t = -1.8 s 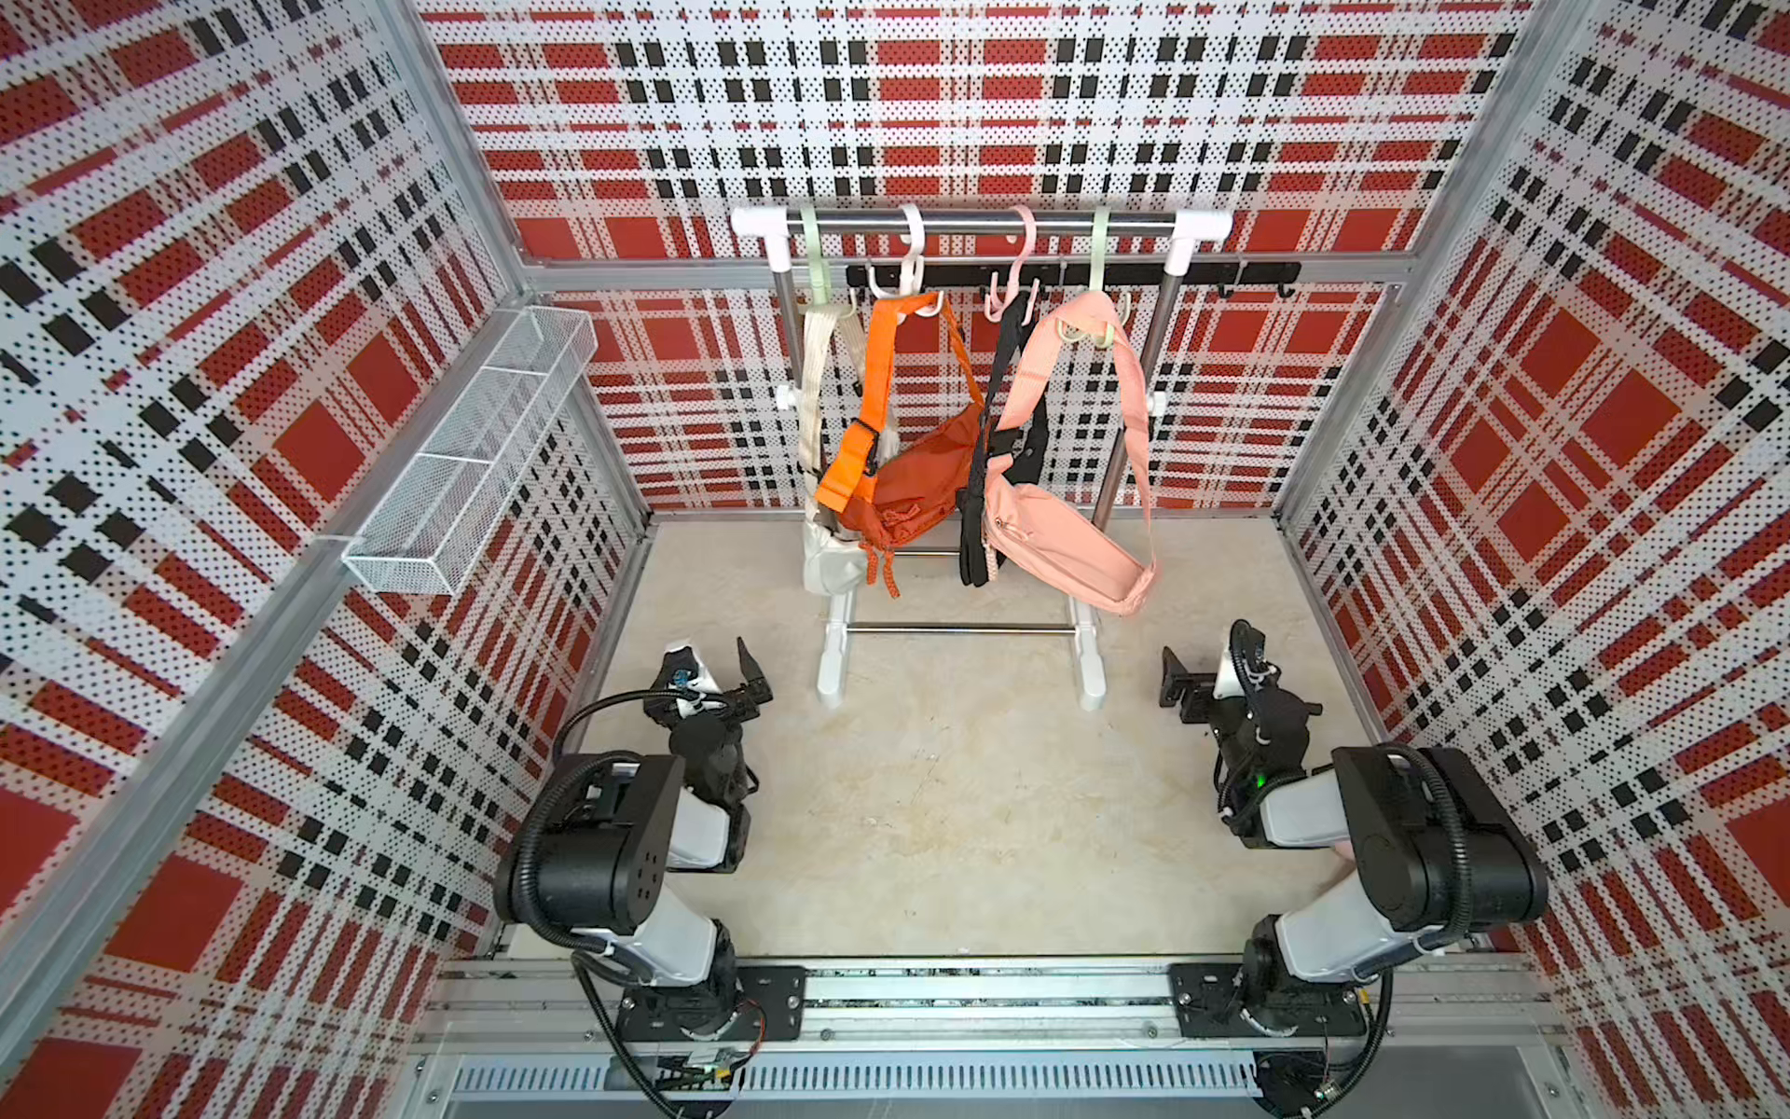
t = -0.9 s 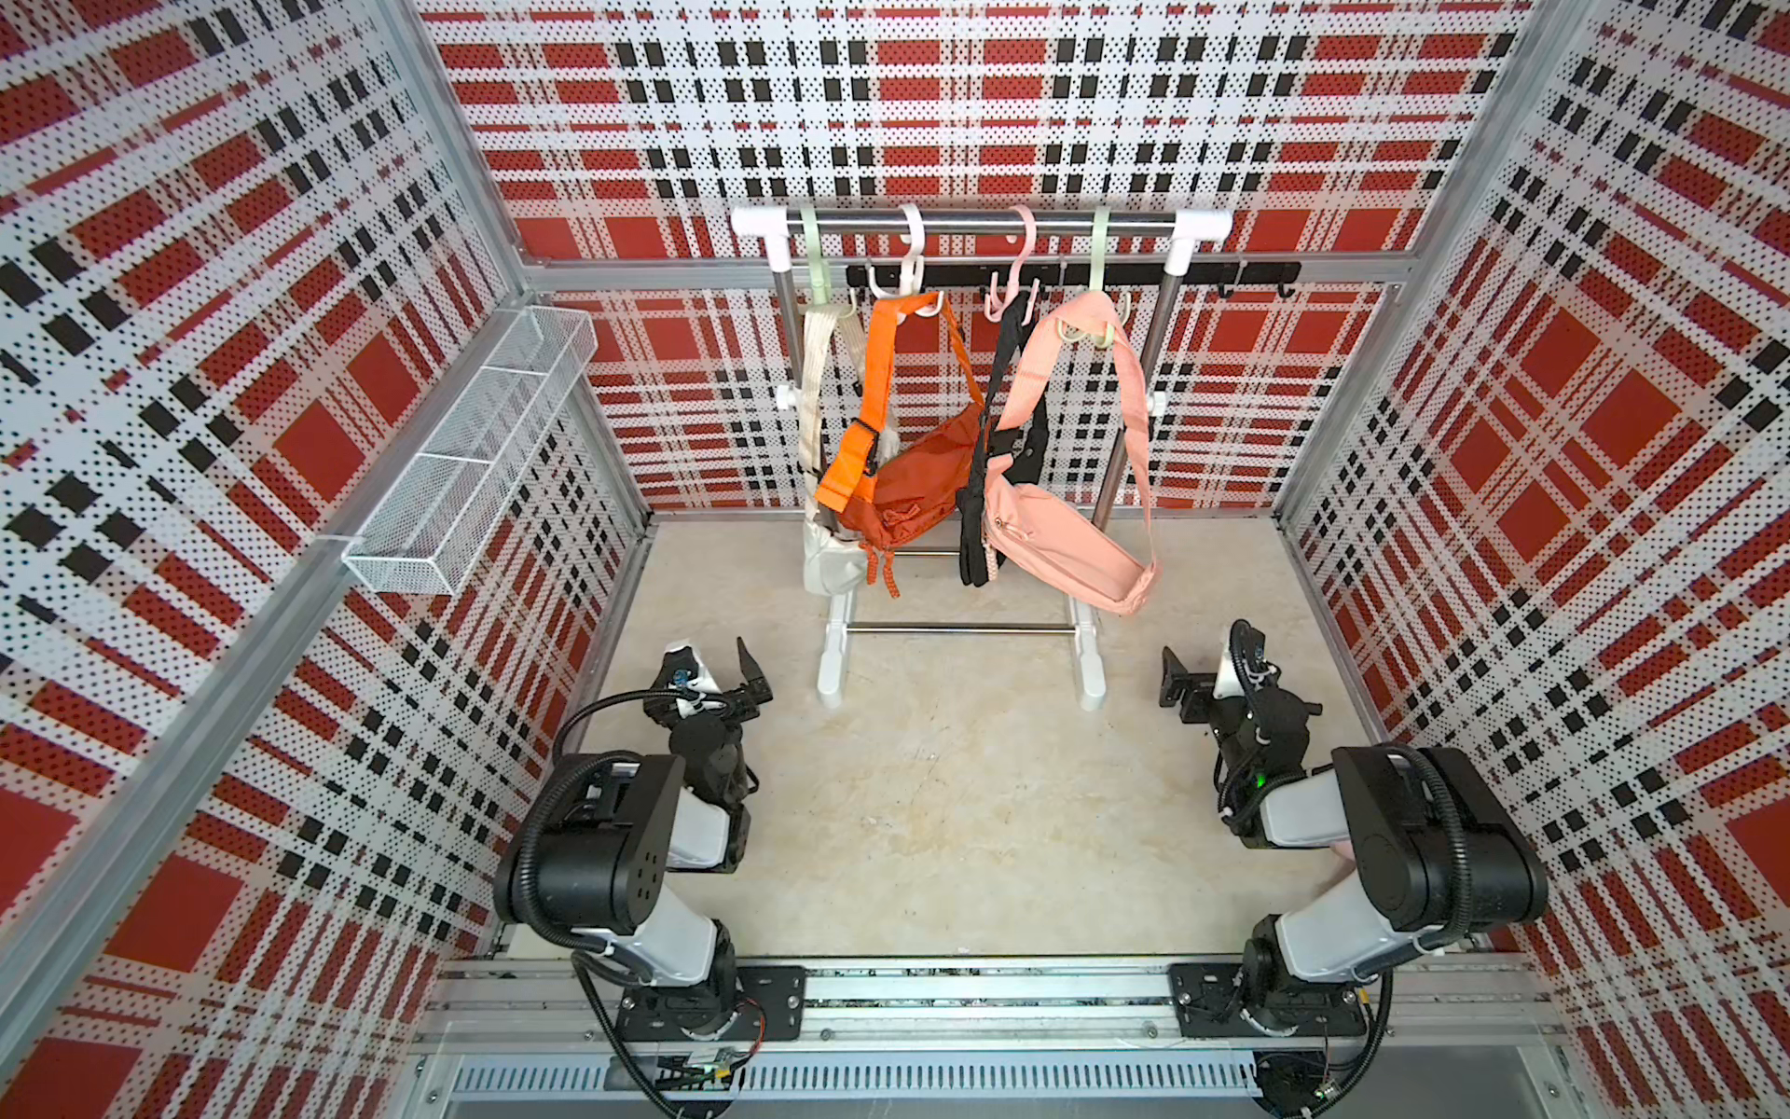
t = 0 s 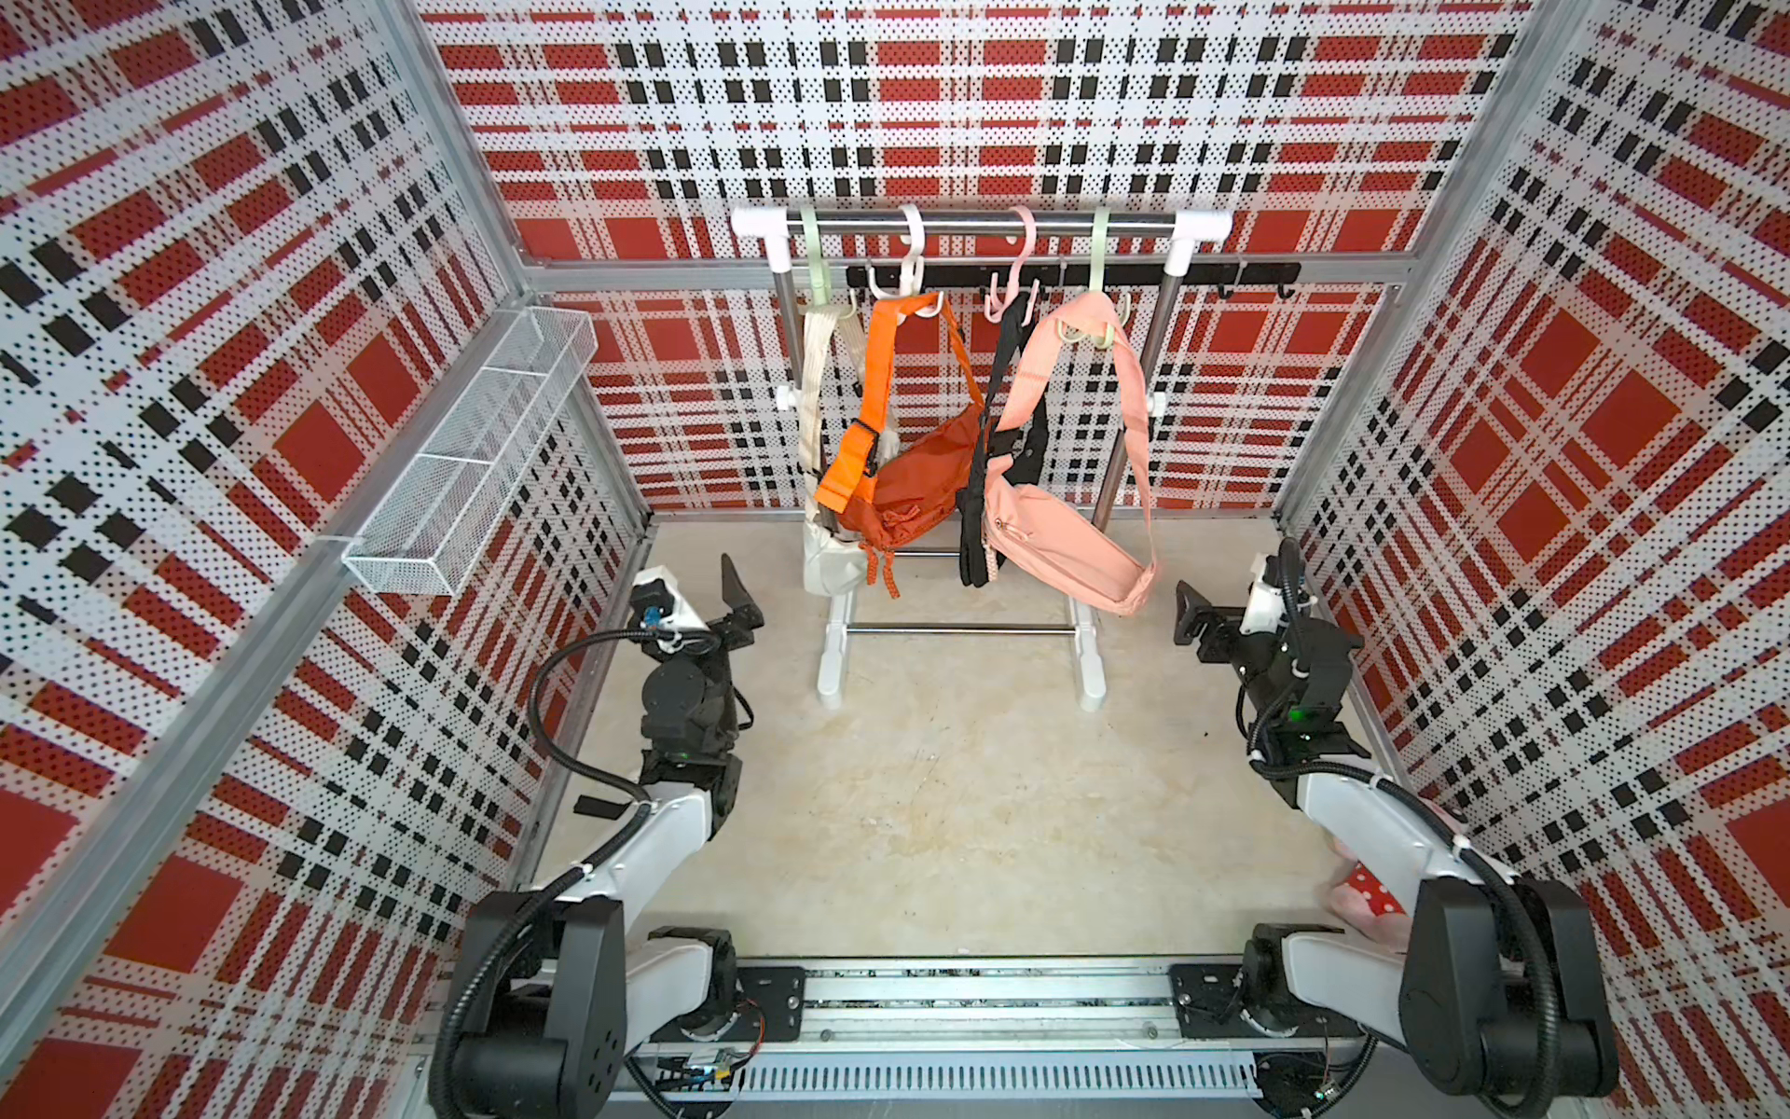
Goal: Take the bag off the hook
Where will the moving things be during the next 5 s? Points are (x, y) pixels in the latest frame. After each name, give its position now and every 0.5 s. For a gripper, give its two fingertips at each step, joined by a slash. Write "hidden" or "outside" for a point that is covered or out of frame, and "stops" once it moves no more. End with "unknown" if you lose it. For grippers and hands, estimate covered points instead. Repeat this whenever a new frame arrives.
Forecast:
robot's left gripper: (661, 577)/(729, 559) (844, 412)/(907, 425) (997, 346)/(1044, 367) (1027, 385)/(1066, 403) (984, 392)/(1022, 408) (991, 363)/(1028, 383) (1005, 373)/(1040, 394) (995, 360)/(1034, 382) (1021, 372)/(1055, 392) (1033, 378)/(1049, 387) (1040, 392)/(1042, 393)
robot's right gripper: (1182, 585)/(1250, 588) (1192, 501)/(1235, 502) (1187, 446)/(1225, 446) (1170, 435)/(1206, 433) (1152, 462)/(1186, 459) (1145, 464)/(1178, 458) (1148, 450)/(1179, 447) (1139, 460)/(1169, 456) (1141, 463)/(1172, 457) (1141, 466)/(1155, 463) (1152, 459)/(1154, 458)

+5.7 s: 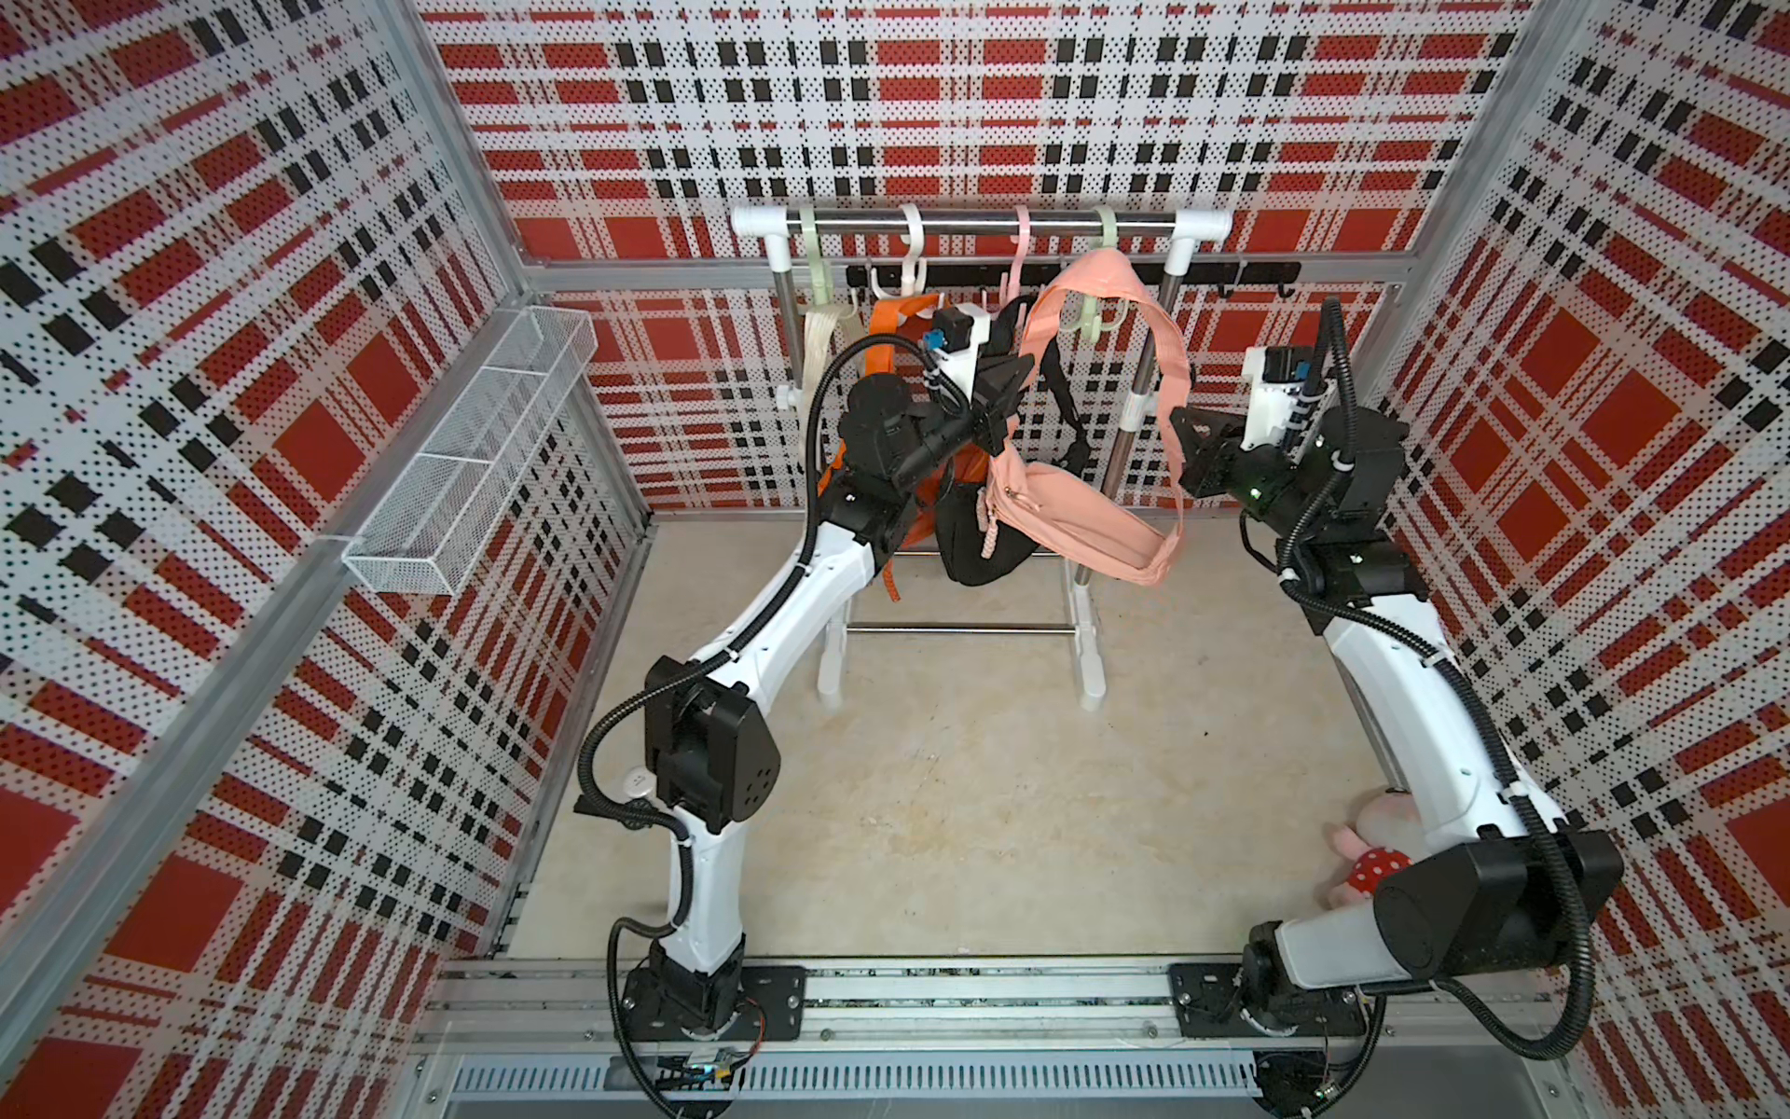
pink sling bag: (1088, 445) (1131, 550) (1174, 655) (1194, 701) (1198, 709) (1201, 720) (1206, 738) (1203, 762) (1187, 776) (1175, 764) (1163, 752)
robot's left gripper: (1031, 356)/(1032, 357) (1047, 412)/(1049, 414) (1110, 599)/(1112, 601) (1140, 681)/(1141, 682) (1152, 644)/(1154, 645) (1162, 681)/(1163, 682) (1178, 694)/(1179, 695) (1164, 696)/(1174, 704) (1096, 640)/(1121, 648) (1037, 541)/(1066, 550) (972, 447)/(1006, 457)
robot's right gripper: (1176, 413)/(1178, 412) (1224, 428)/(1226, 428) (1259, 561)/(1260, 561) (1290, 678)/(1292, 678) (1279, 664)/(1280, 665) (1294, 685)/(1295, 685) (1316, 686)/(1317, 687) (1308, 707)/(1310, 708) (1296, 646)/(1354, 674) (1237, 527)/(1287, 544) (1133, 442)/(1168, 443)

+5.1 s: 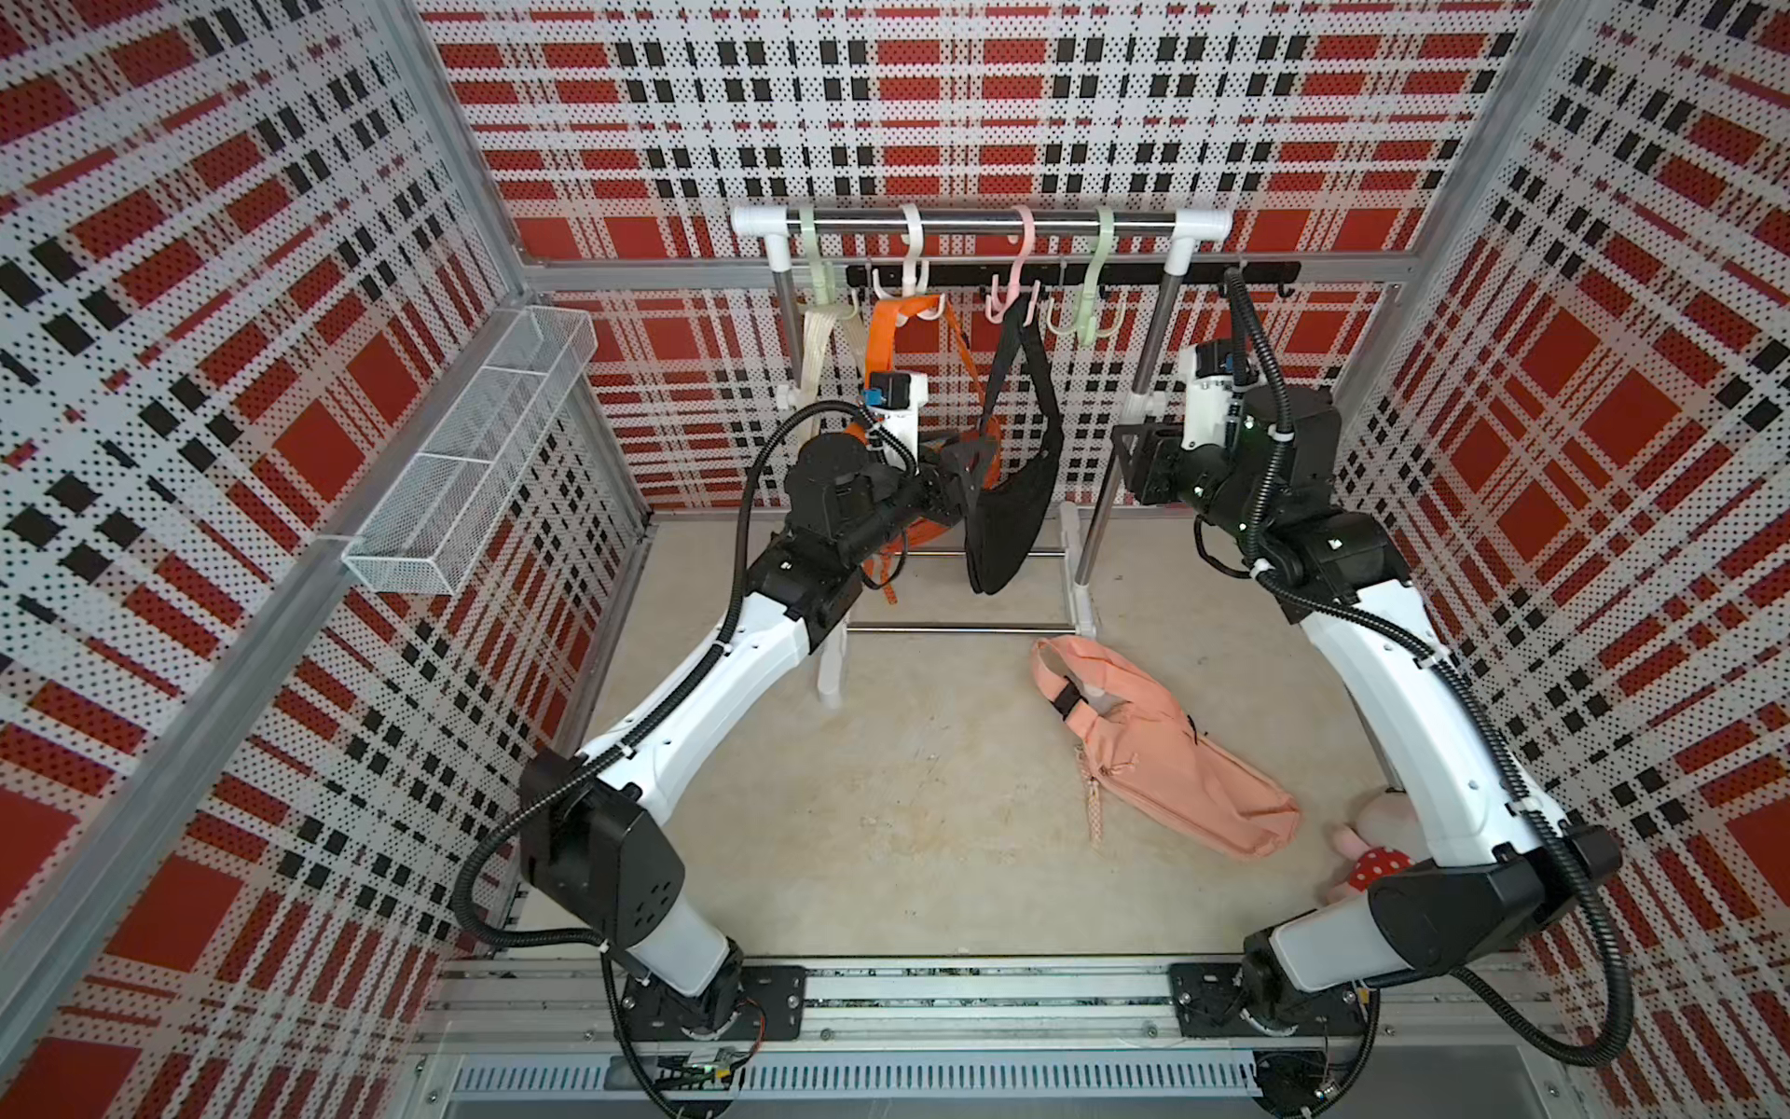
robot's left gripper: (959, 434)/(994, 443) (944, 392)/(982, 402) (955, 393)/(993, 409) (950, 372)/(992, 391) (955, 368)/(992, 387) (970, 389)/(992, 400) (970, 392)/(974, 394) (955, 385)/(959, 387) (939, 379)/(942, 381) (930, 374)/(934, 375) (926, 367)/(929, 368)
robot's right gripper: (1118, 431)/(1152, 430) (1065, 396)/(1101, 386) (1042, 398)/(1080, 381) (1027, 392)/(1064, 371) (988, 407)/(1022, 385) (990, 409)/(1026, 388) (1016, 399)/(1056, 380) (1034, 386)/(1075, 369) (1046, 380)/(1080, 364) (1039, 385)/(1052, 377) (1041, 377)/(1042, 376)

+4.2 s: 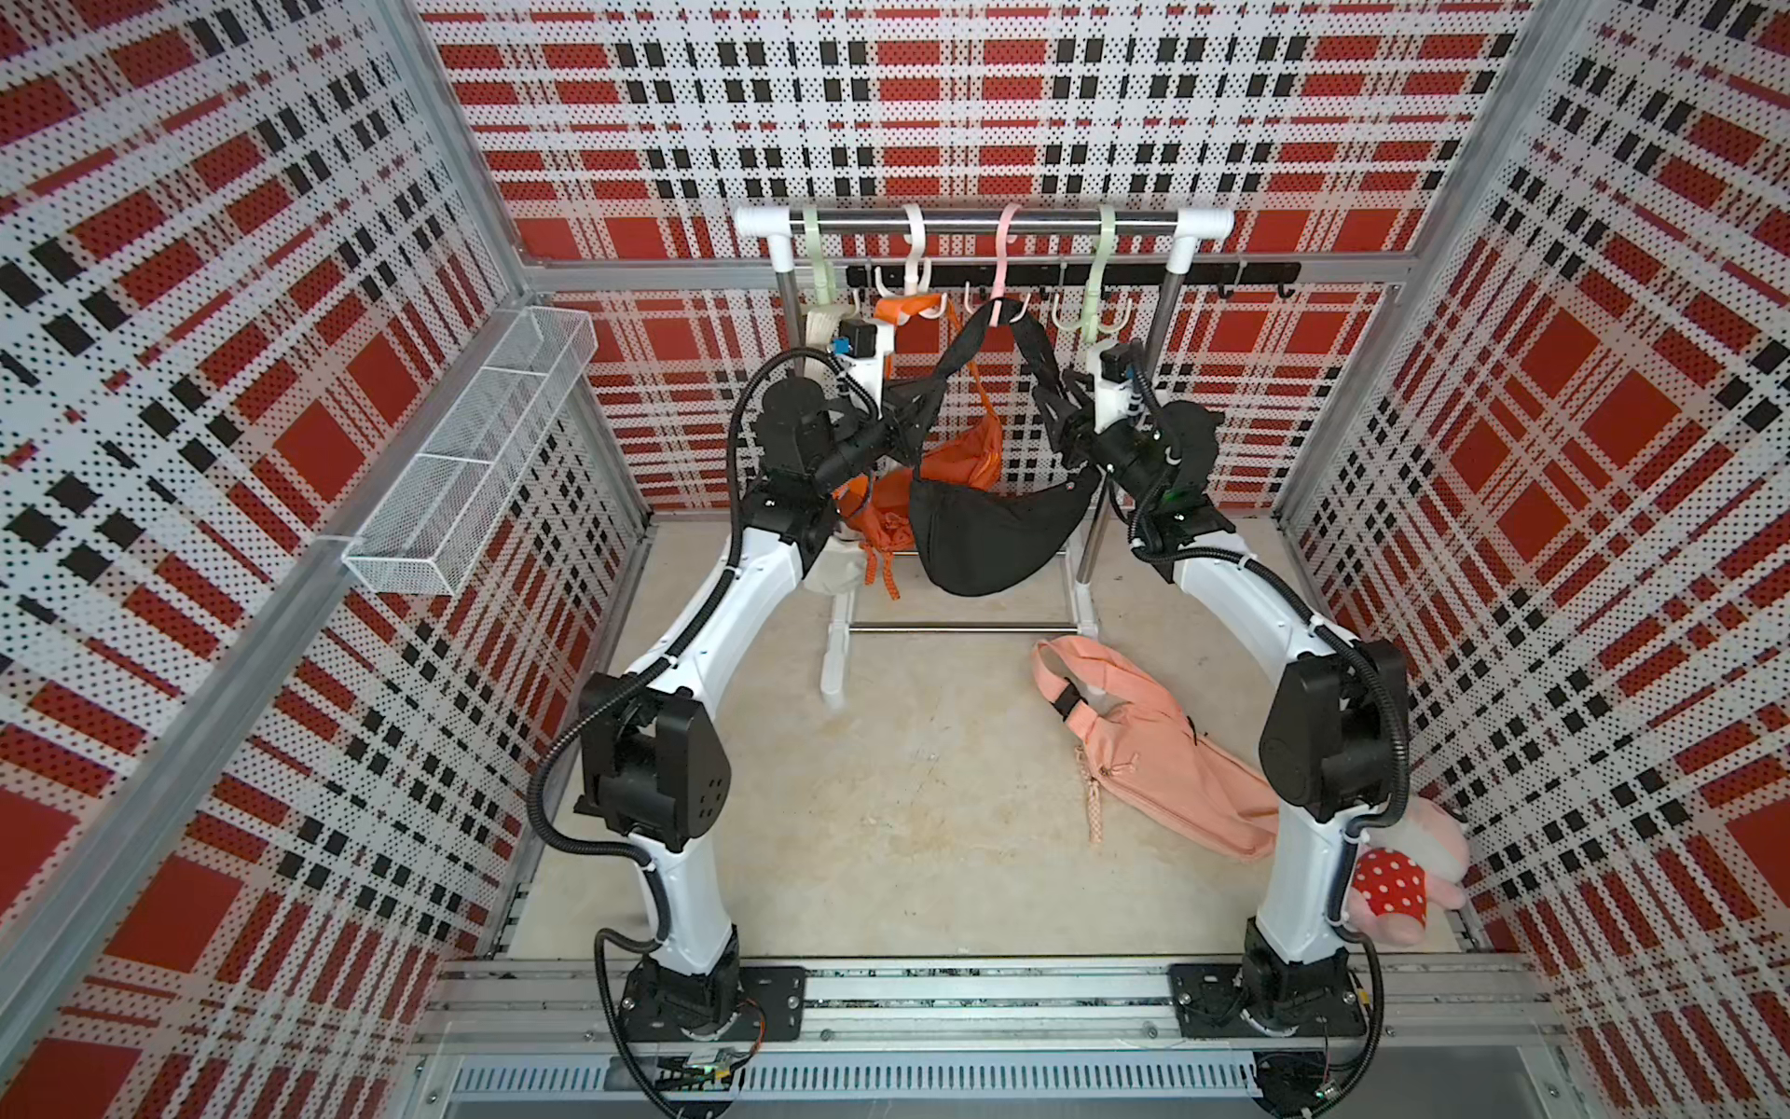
black crescent bag: (1001, 478) (995, 476) (993, 471) (995, 455) (999, 444) (1003, 476) (1009, 572) (1019, 674) (1023, 717) (1025, 746) (1019, 757)
robot's left gripper: (938, 379)/(942, 380) (928, 371)/(931, 372) (926, 365)/(929, 366) (927, 338)/(930, 339) (942, 345)/(945, 346) (940, 381)/(944, 383) (932, 484)/(935, 487) (957, 615)/(960, 617) (936, 670)/(938, 672) (942, 711)/(944, 712) (939, 699)/(942, 700)
robot's right gripper: (1039, 387)/(1067, 373) (1042, 378)/(1046, 376) (1039, 375)/(1041, 374) (1053, 342)/(1055, 341) (1052, 354)/(1054, 352) (1060, 377)/(1062, 376) (1077, 466)/(1079, 465) (1085, 600)/(1086, 599) (1098, 668)/(1100, 667) (1120, 681)/(1122, 680) (1092, 687)/(1094, 686)

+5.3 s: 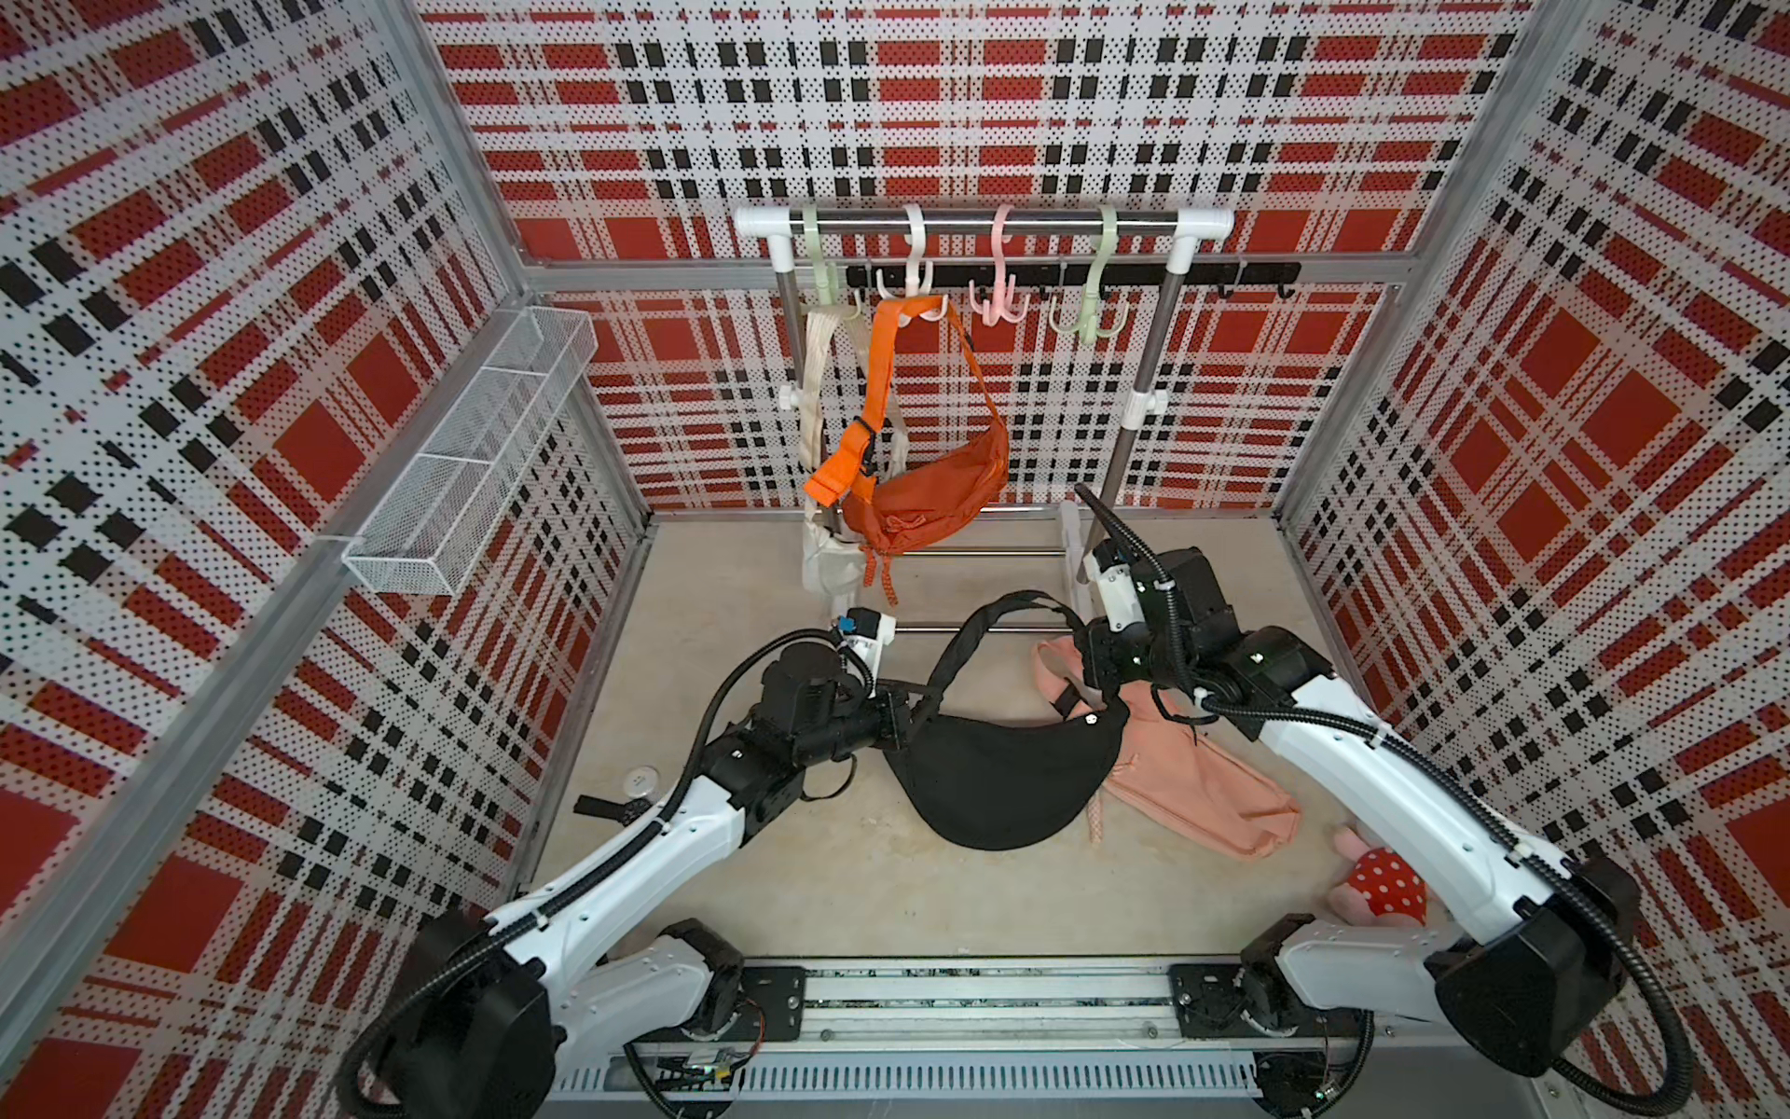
black crescent bag: (1007, 747) (1012, 808) (1018, 795) (1019, 781) (1026, 800) stops
robot's left gripper: (938, 695)/(941, 696) (932, 745)/(935, 745) (938, 700)/(941, 700) (937, 686)/(957, 687) (901, 605)/(933, 609) (890, 536)/(925, 543) (892, 504)/(924, 508) (865, 440)/(900, 443) (848, 400)/(887, 406) (854, 386)/(891, 393) (857, 381)/(895, 391)
robot's right gripper: (1076, 640)/(1078, 639) (1066, 658)/(1068, 657) (1068, 640)/(1070, 640) (1063, 620)/(1090, 615) (1063, 572)/(1105, 566) (1026, 496)/(1065, 487) (1026, 448)/(1061, 436) (1003, 429)/(1033, 415) (981, 401)/(1013, 383) (962, 389)/(994, 371) (955, 377)/(987, 360)

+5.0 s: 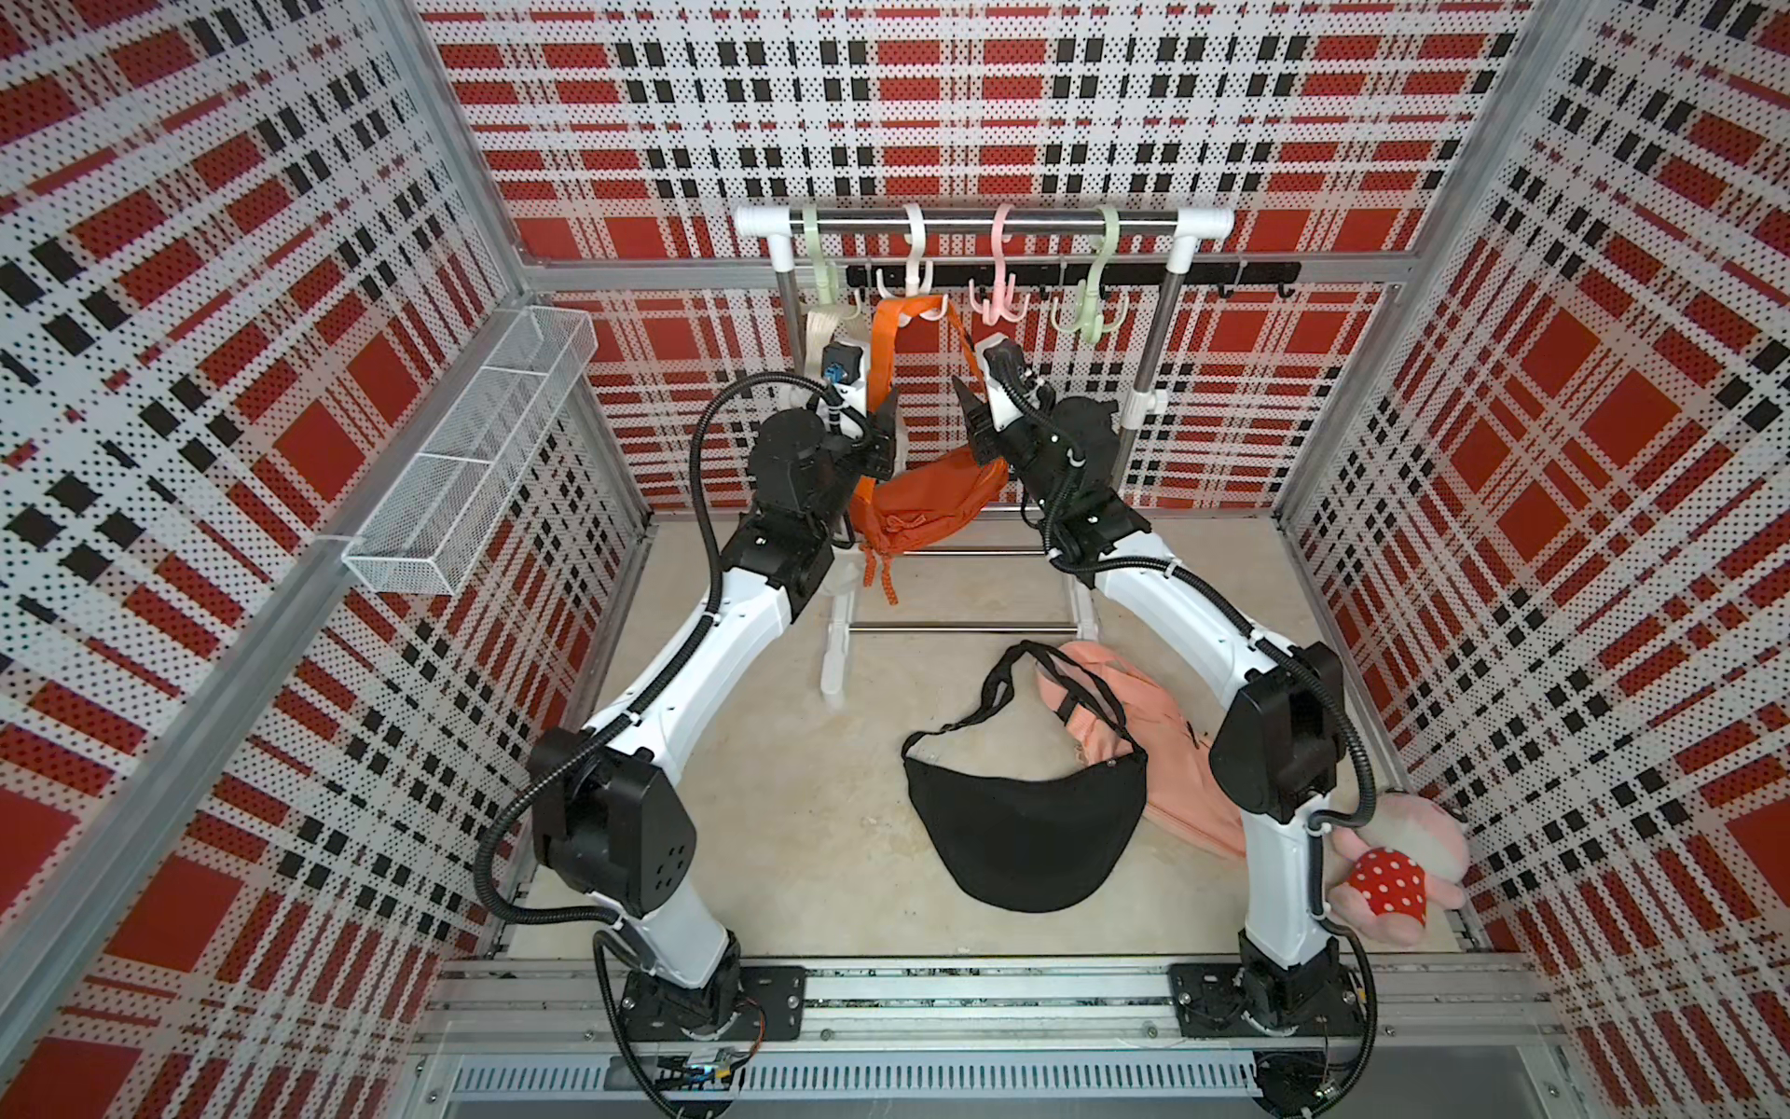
orange waist bag: (906, 453) (907, 453) (910, 453) (915, 453) (918, 453) (921, 450) (921, 446) (915, 441) (912, 471) (891, 534) (917, 613)
robot's left gripper: (857, 381)/(895, 391) (859, 375)/(889, 384) (861, 378)/(895, 389) (873, 382)/(887, 387) (879, 381)/(881, 382) (878, 379)/(881, 380) (876, 366)/(878, 367) (869, 360)/(872, 361) (855, 394)/(857, 395) (850, 456)/(852, 457) (868, 575)/(870, 576)
robot's right gripper: (955, 377)/(987, 360) (955, 371)/(986, 356) (954, 365)/(981, 351) (966, 360)/(970, 358) (968, 368)/(969, 368) (975, 355)/(976, 355) (978, 344)/(980, 343) (973, 362)/(974, 361) (968, 390)/(969, 389) (946, 466)/(948, 465) (970, 561)/(972, 560)

